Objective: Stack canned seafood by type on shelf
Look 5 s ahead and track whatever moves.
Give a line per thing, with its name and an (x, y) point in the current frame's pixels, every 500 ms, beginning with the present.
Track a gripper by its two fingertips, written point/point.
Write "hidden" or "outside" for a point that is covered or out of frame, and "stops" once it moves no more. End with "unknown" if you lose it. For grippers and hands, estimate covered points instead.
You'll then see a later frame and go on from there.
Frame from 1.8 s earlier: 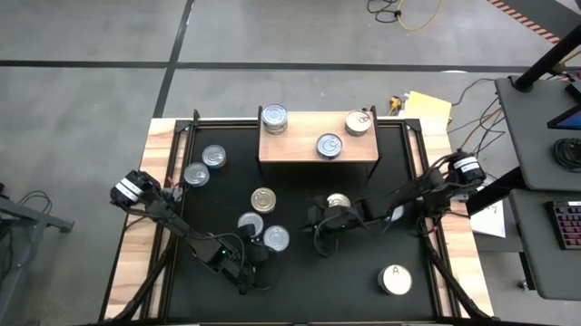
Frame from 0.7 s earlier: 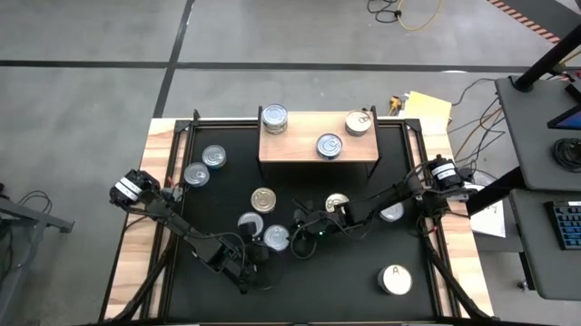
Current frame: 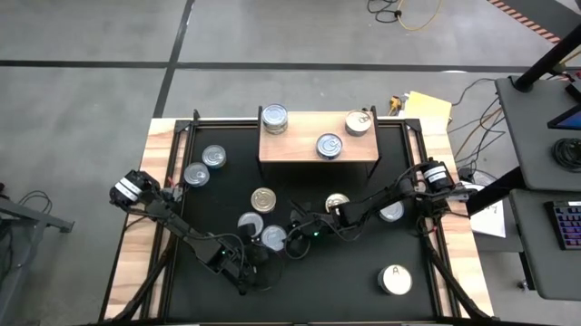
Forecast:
red-labelled can: (273, 238) (272, 239) (271, 241) (267, 241) (266, 241) (265, 241) (267, 240) (277, 234) (287, 227) (296, 222) (298, 219)
left gripper: (262, 237)/(271, 252) (261, 237)/(271, 252) (261, 238)/(271, 253) (258, 239)/(268, 254) (258, 239)/(268, 254) (257, 239)/(267, 254) (256, 239)/(266, 255) (253, 241)/(264, 260) (249, 243)/(262, 264) (248, 226)/(265, 245) (261, 215)/(266, 228)
right gripper: (282, 237)/(286, 224) (281, 238)/(285, 225) (282, 239)/(285, 225) (282, 240)/(284, 225) (279, 243)/(280, 227) (274, 245)/(275, 231) (271, 245)/(273, 233) (281, 239)/(282, 227) (290, 233)/(291, 222) (301, 227)/(302, 217) (303, 225)/(303, 215)

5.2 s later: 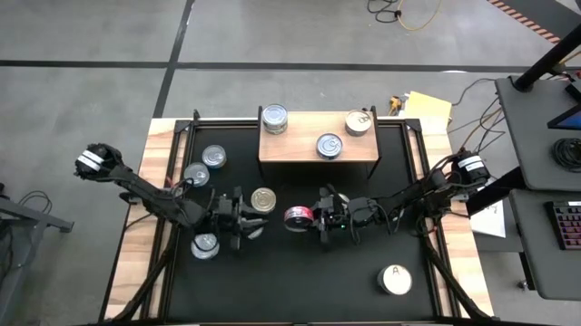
red-labelled can: (299, 218) (295, 218) (293, 219) (292, 220) (292, 218) (289, 215) (281, 214) stops
left gripper: (266, 211)/(267, 222) (275, 211)/(277, 228) (284, 211)/(285, 230) (289, 212)/(289, 229) (288, 212)/(288, 225) (284, 209)/(285, 221) (276, 209)/(278, 216) stops
right gripper: (303, 225)/(304, 215) (300, 225)/(301, 214) (298, 225)/(299, 214) (298, 226)/(299, 215) (297, 228)/(298, 212) (298, 231)/(300, 209) (307, 234)/(307, 212) (308, 231)/(305, 213) (295, 227)/(290, 213) (286, 227)/(281, 212) (285, 220)/(281, 209)

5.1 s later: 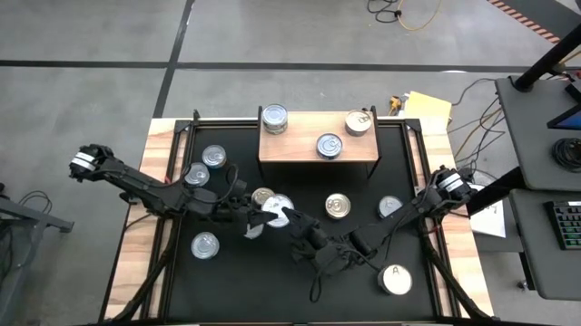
red-labelled can: (278, 210) (278, 208) (286, 189) (290, 166) (285, 158) (281, 151) (283, 148) stops
left gripper: (273, 208)/(278, 216) (272, 204)/(278, 216) (270, 191)/(270, 213) (251, 176)/(256, 197) (247, 169)/(254, 190) (243, 164)/(253, 184) stops
right gripper: (285, 218)/(281, 208) (285, 215)/(282, 206) (293, 197)/(291, 188) (296, 171)/(295, 162) (290, 165)/(290, 155) (285, 158)/(286, 149) (287, 156)/(289, 145) (287, 156)/(290, 144) (288, 157)/(287, 145) (288, 158)/(289, 142) (290, 158)/(291, 139)

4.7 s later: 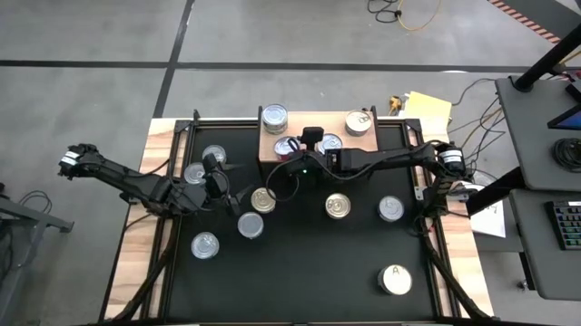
red-labelled can: (286, 149) (285, 148) (285, 148) (285, 148) (285, 148) (285, 148) (288, 146) (292, 145) (297, 143) (301, 140) (301, 133)
right gripper: (289, 158)/(290, 141) (291, 158)/(292, 138) (292, 158)/(299, 131) (296, 155)/(297, 133) (293, 155)/(294, 135) (291, 157)/(292, 136) (292, 156)/(293, 135) (295, 156)/(297, 135) (300, 154)/(301, 133) (303, 151)/(305, 130) (303, 144)/(306, 123)

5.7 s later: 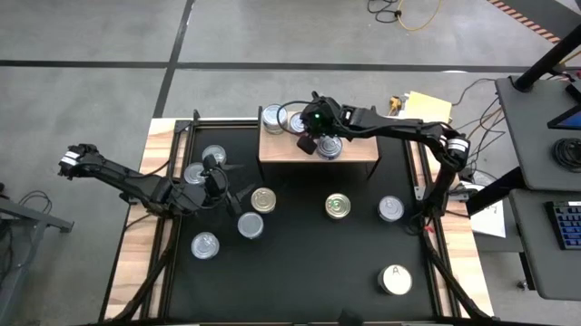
left gripper: (245, 165)/(255, 185) (245, 166)/(255, 185) (247, 171)/(256, 190) (253, 182)/(261, 202) (261, 195)/(267, 216) (254, 201)/(263, 223) (247, 208)/(259, 230) (240, 214)/(256, 237) (241, 216)/(255, 238) stops
right gripper: (303, 135)/(308, 114) (306, 138)/(310, 113) (313, 148)/(318, 119) (321, 178)/(325, 151) (329, 213)/(330, 188) (332, 220)/(341, 197) (335, 227)/(352, 206) stops

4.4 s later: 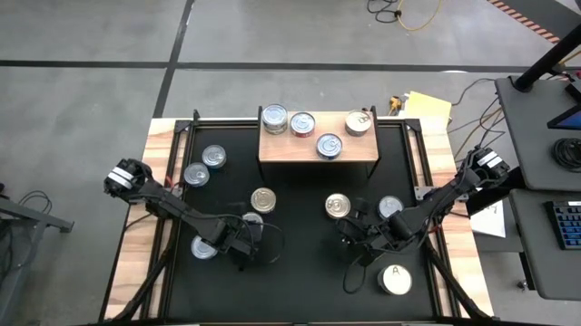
silver can with grey label: (251, 225) (251, 225) (258, 231) (261, 234) (264, 236) (266, 239) (266, 239) (262, 238) stops
left gripper: (241, 217)/(254, 237) (242, 218)/(254, 237) (248, 223)/(259, 242) (251, 227)/(260, 245) (253, 229)/(260, 248) (254, 232)/(260, 250) (254, 232)/(260, 250) (252, 230)/(258, 250) stops
right gripper: (335, 229)/(354, 209) (333, 228)/(352, 209) (332, 227)/(350, 209) (327, 228)/(344, 210) (321, 228)/(337, 210) (315, 229)/(330, 211) (304, 235)/(318, 218) (292, 233)/(303, 216) (279, 238)/(288, 220) (272, 240)/(279, 222) (270, 240)/(276, 223)

